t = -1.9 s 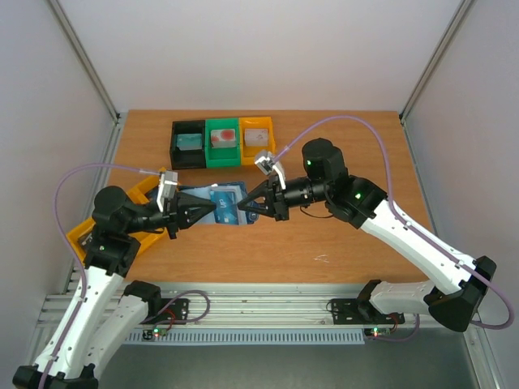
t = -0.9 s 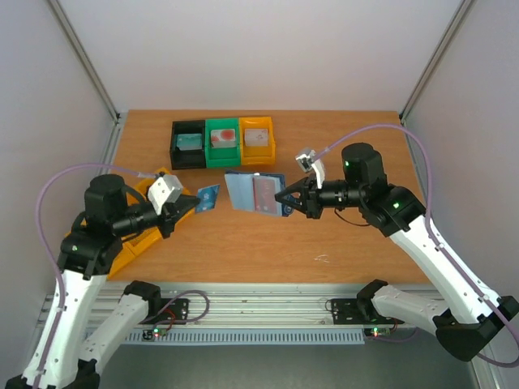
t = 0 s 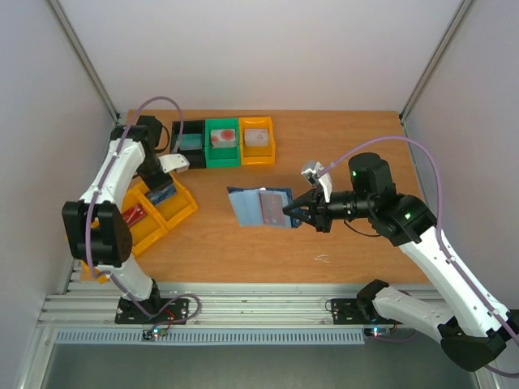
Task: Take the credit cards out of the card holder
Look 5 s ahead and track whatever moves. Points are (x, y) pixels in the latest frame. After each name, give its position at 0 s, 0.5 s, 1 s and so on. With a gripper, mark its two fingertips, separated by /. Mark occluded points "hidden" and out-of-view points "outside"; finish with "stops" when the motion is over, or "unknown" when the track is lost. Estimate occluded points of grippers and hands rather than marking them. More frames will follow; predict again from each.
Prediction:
blue card holder: (263, 207) (263, 207) (262, 205) (262, 206) (262, 207) (262, 207) (264, 207) (265, 207) (267, 207) (246, 204) (233, 207)
red credit card: (272, 208) (272, 208) (271, 206) (271, 207) (271, 207) (271, 207) (272, 208) (274, 208) (275, 208) (257, 206) (243, 207)
robot's left gripper: (162, 188)/(162, 188) (161, 184)/(161, 184) (160, 185)/(160, 185) (155, 177)/(158, 181) (158, 172)/(161, 176) (170, 200)/(171, 203) (170, 196)/(171, 199) (168, 187)/(171, 192) (171, 165)/(182, 189) (212, 195)/(216, 223) (222, 211)/(222, 212)
robot's right gripper: (285, 209)/(285, 207) (286, 208)/(286, 207) (283, 207)/(284, 206) (283, 207)/(284, 206) (283, 208)/(284, 207) (283, 208)/(284, 207) (286, 209)/(287, 208) (288, 210)/(289, 209) (288, 209)/(288, 208) (270, 206)/(270, 204) (255, 207)/(255, 205)

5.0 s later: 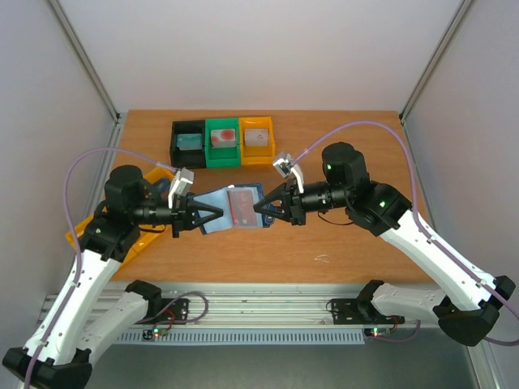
blue card holder: (233, 207) (229, 200) (224, 200) (220, 193) (224, 195) (228, 196) (254, 192) (249, 203) (226, 206) (223, 205) (226, 210)
red credit card: (242, 207) (244, 198) (237, 200) (237, 194) (239, 197) (243, 198) (264, 189) hidden (232, 206) (231, 208) (231, 215)
robot's left gripper: (222, 211)/(222, 212) (221, 206)/(221, 207) (220, 206)/(220, 208) (220, 196)/(223, 209) (224, 206)/(224, 207) (223, 208)/(223, 209) (201, 190)/(211, 197) (226, 203)/(229, 209) (224, 200)/(227, 207) (226, 206)/(226, 206) (224, 213)/(224, 213)
robot's right gripper: (255, 207)/(255, 205) (243, 207)/(247, 194) (232, 205)/(232, 202) (228, 198)/(229, 196) (235, 206)/(240, 188) (249, 197)/(249, 195) (285, 188)/(287, 187) (250, 202)/(252, 201) (238, 207)/(239, 206) (237, 208)/(237, 206) (243, 210)/(244, 208)

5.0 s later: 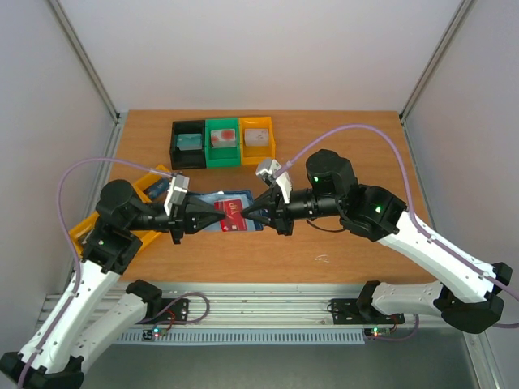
blue card holder: (226, 211) (227, 209) (245, 203) (262, 209) (268, 228) (274, 247) (276, 251) stops
red credit card: (231, 216) (233, 213) (231, 211) (228, 217) (227, 229) (226, 240) (239, 224) (258, 196) (256, 178) (255, 173) hidden
robot's left gripper: (224, 213)/(224, 213) (224, 213)/(224, 217) (223, 214)/(223, 214) (211, 209)/(211, 209) (209, 223)/(209, 223) (216, 239)/(216, 239) (216, 247)/(216, 247) (209, 205)/(216, 221) (249, 184)/(250, 209) (254, 178)/(254, 178) (210, 187)/(210, 187)
robot's right gripper: (243, 210)/(244, 209) (245, 209)/(245, 207) (255, 206)/(255, 204) (298, 198)/(299, 197) (285, 237)/(296, 236) (269, 221)/(281, 201) (228, 241)/(228, 231) (263, 190)/(263, 190) (267, 177)/(267, 177) (262, 176)/(262, 176) (284, 160)/(310, 170)

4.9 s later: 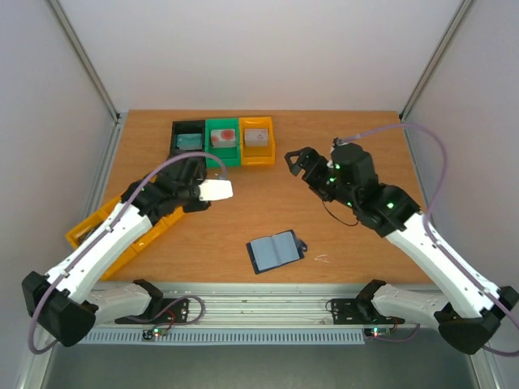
blue credit card: hidden hidden (160, 190) (163, 188) (169, 186) stops
long yellow compartment tray: (131, 224) (131, 224) (131, 224) (134, 221) (139, 217) stops
robot's left gripper: (209, 187)/(209, 187) (142, 197)/(142, 197) (130, 201)/(130, 201) (133, 201)/(133, 201) (142, 203)/(142, 203) (142, 198)/(146, 208) (138, 179)/(149, 200) (131, 154)/(161, 170) (135, 176)/(167, 179) (143, 188)/(173, 188) (152, 178)/(180, 179)
robot's right gripper: (285, 160)/(311, 169) (300, 173)/(332, 173) (314, 178)/(347, 176) (316, 176)/(351, 174) (318, 178)/(353, 176) (324, 183)/(358, 183) (328, 185)/(362, 184) (347, 188)/(386, 180) (357, 188)/(390, 187) (347, 191)/(377, 189) (340, 179)/(369, 173)

